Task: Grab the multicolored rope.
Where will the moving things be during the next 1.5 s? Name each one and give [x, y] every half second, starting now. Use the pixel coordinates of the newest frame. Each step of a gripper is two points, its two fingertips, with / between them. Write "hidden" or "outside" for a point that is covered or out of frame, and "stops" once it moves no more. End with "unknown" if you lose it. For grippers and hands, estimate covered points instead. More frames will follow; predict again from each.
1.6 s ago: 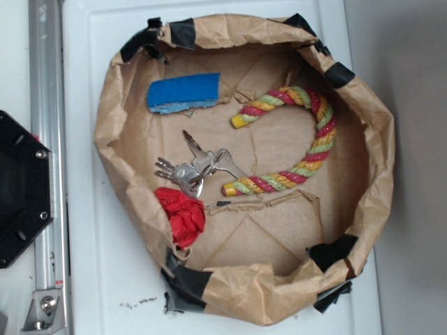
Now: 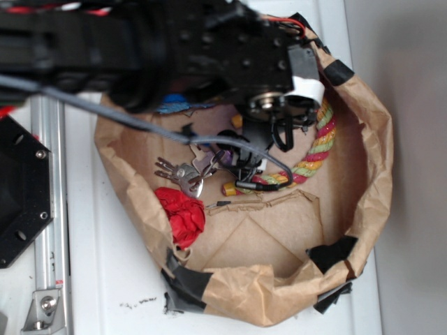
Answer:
multicolored rope: [290, 142] [292, 144] [295, 154] [281, 145]
black robot gripper: [251, 143]/[260, 73] [269, 141]/[278, 79] [283, 129]/[287, 106] [271, 115]/[275, 92]

